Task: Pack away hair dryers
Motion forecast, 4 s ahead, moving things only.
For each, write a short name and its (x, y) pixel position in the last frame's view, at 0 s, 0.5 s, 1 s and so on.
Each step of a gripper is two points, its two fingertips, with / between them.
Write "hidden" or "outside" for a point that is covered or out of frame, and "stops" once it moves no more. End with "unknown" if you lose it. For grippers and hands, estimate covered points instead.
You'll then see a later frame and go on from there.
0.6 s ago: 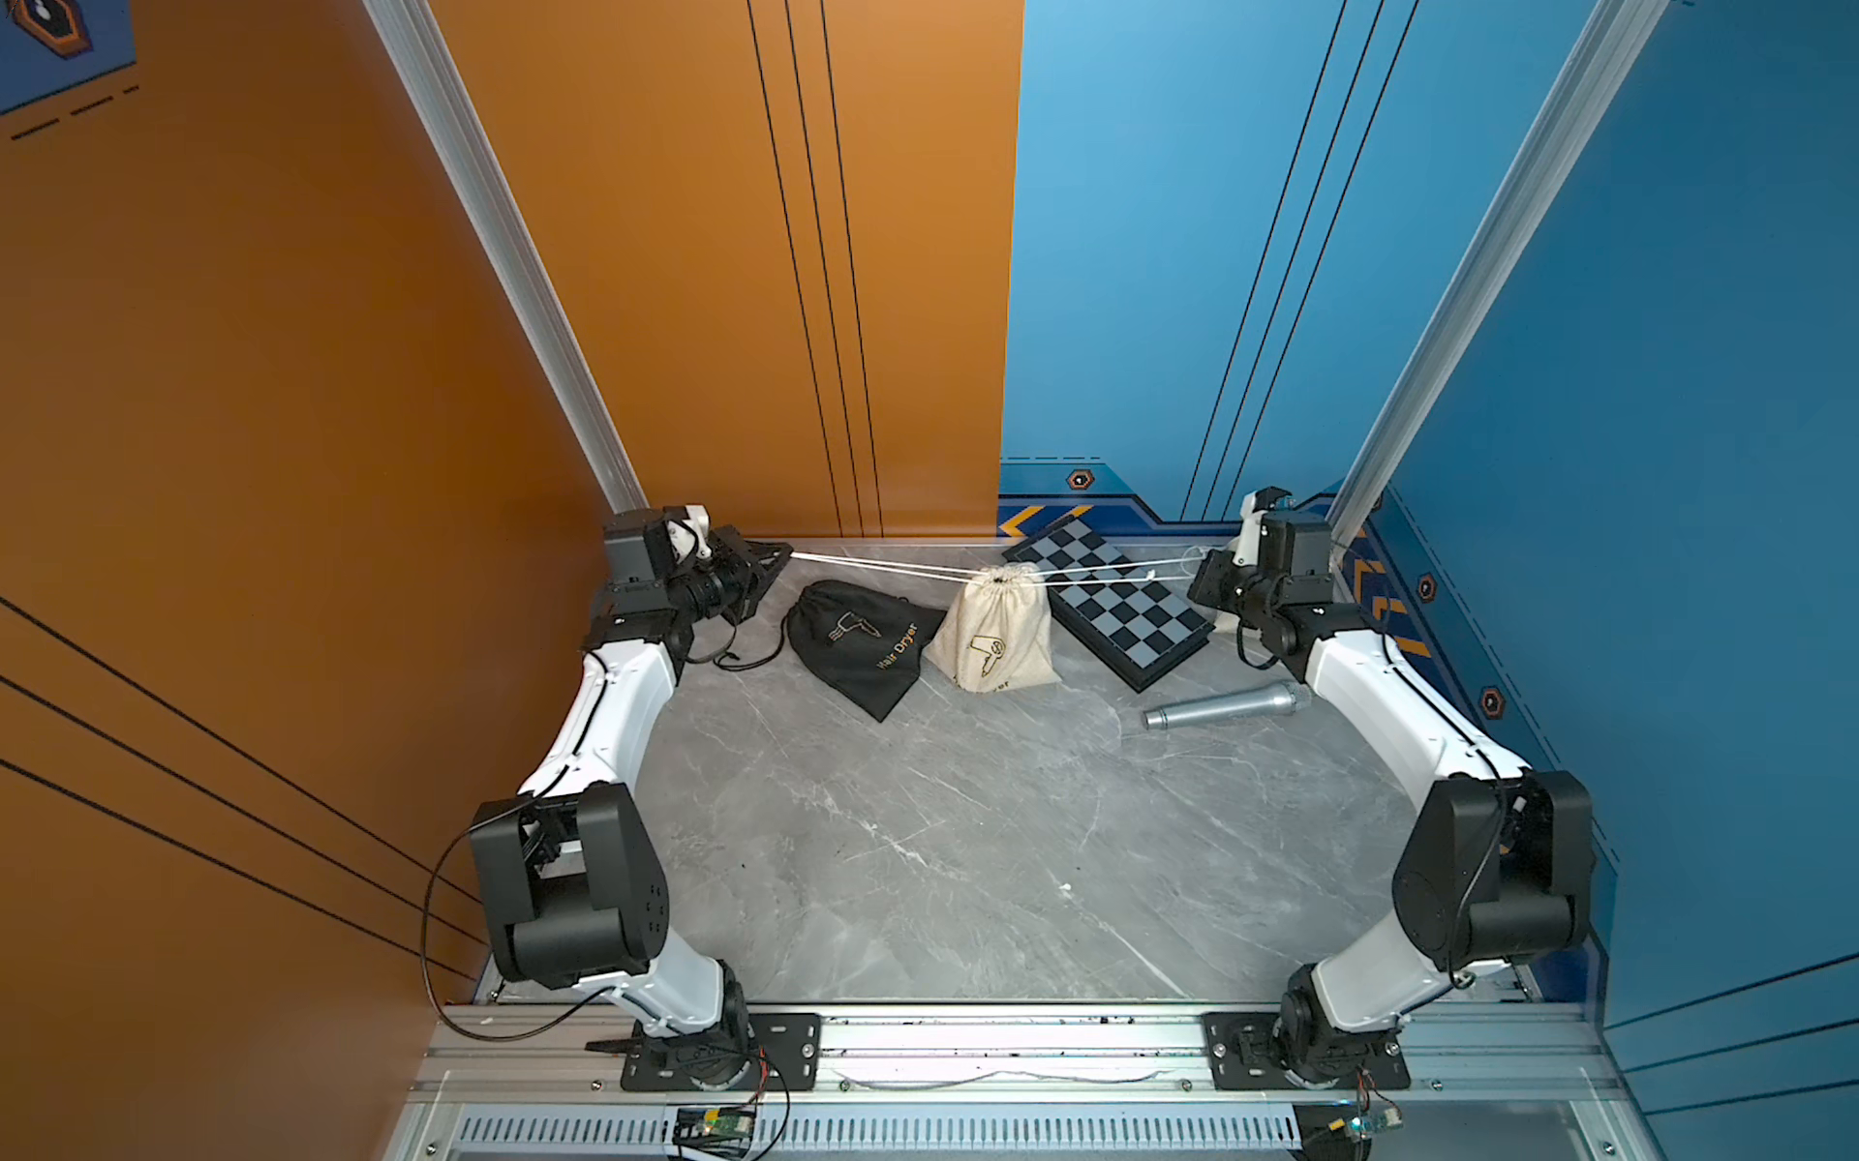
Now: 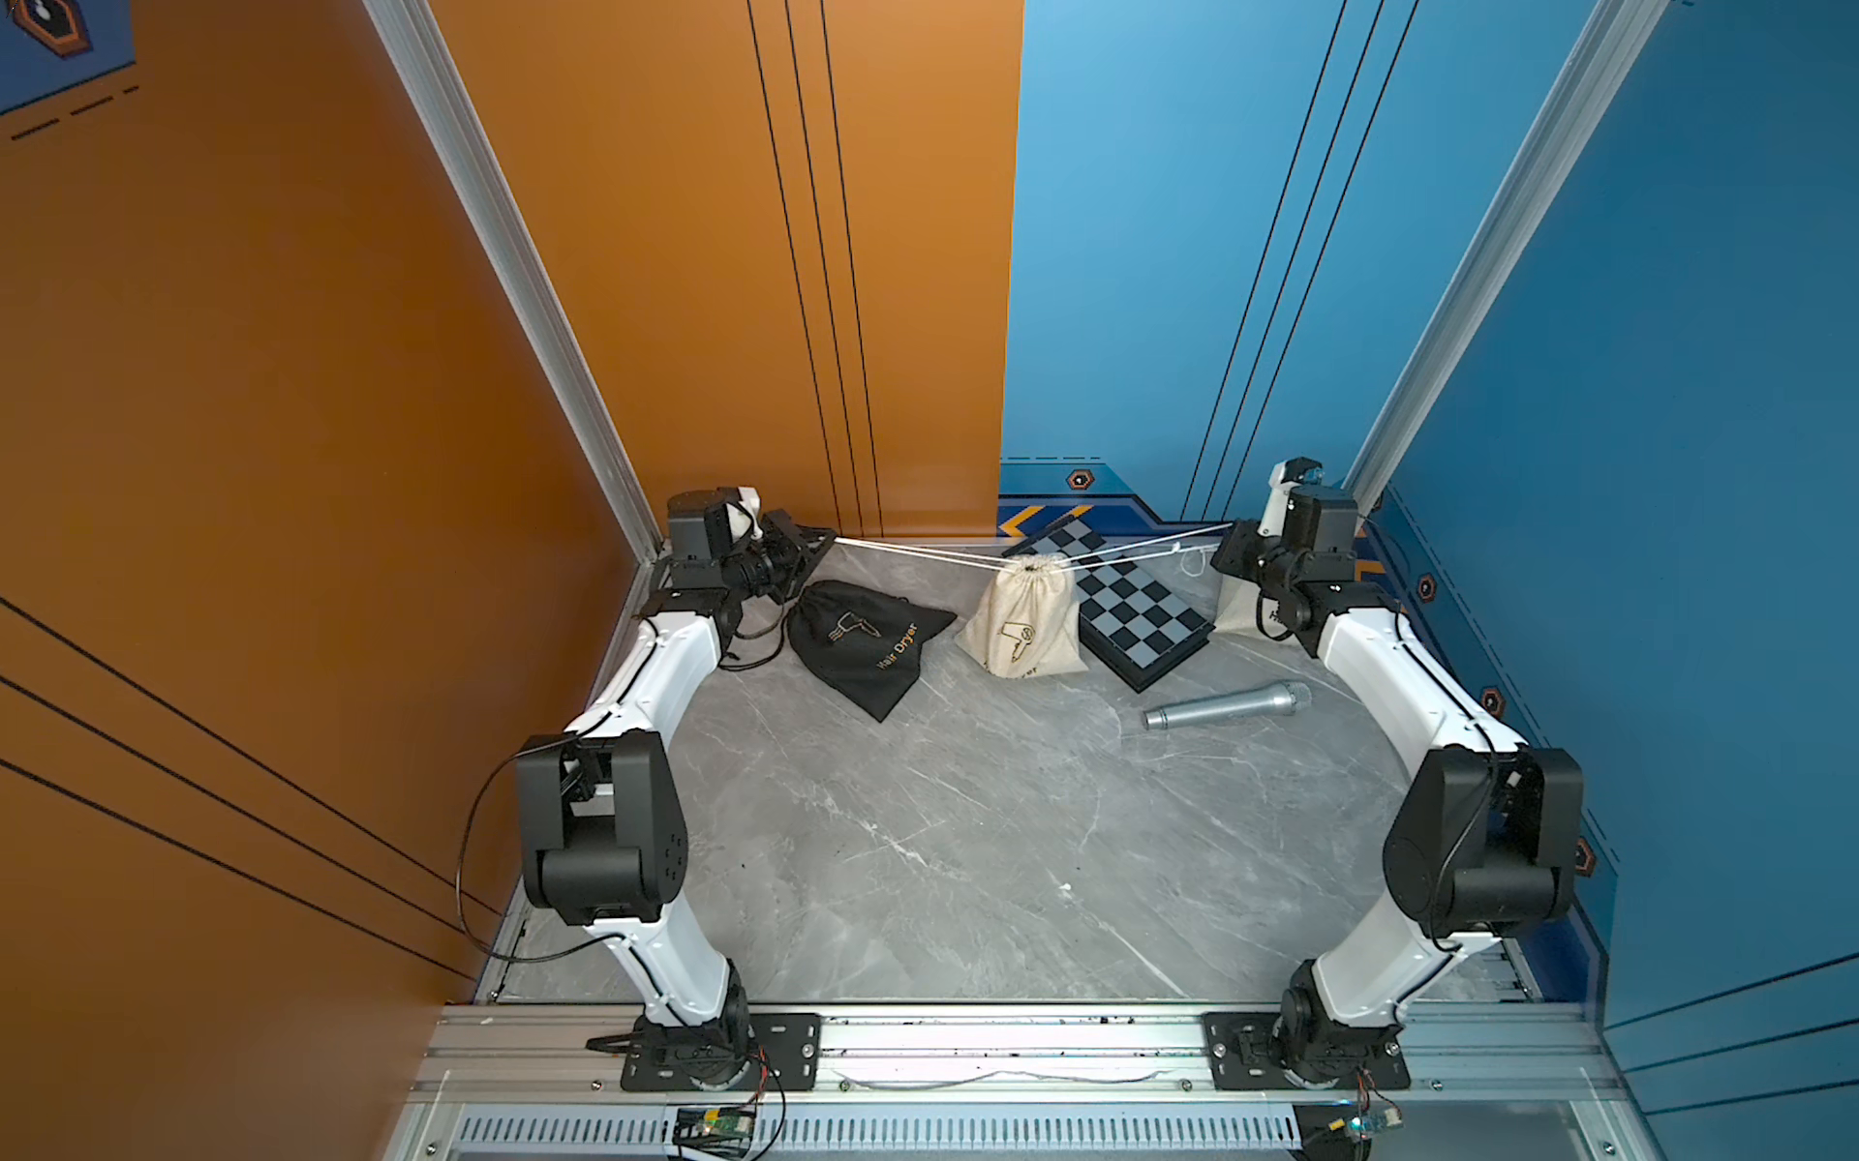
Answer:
robot's left gripper: (831, 534)/(831, 532) (864, 525)/(868, 516) (812, 526)/(848, 491) (724, 619)/(789, 598) (710, 677)/(778, 664) (705, 664)/(774, 656) (728, 669)/(799, 667) (719, 673)/(790, 670) (737, 707)/(804, 707)
robot's right gripper: (1233, 531)/(1234, 531) (1251, 559)/(1253, 560) (1227, 534)/(1289, 550) (1226, 633)/(1300, 645) (1243, 684)/(1317, 700) (1215, 689)/(1285, 698) (1188, 703)/(1258, 704) (1199, 695)/(1271, 700) (1201, 693)/(1273, 700)

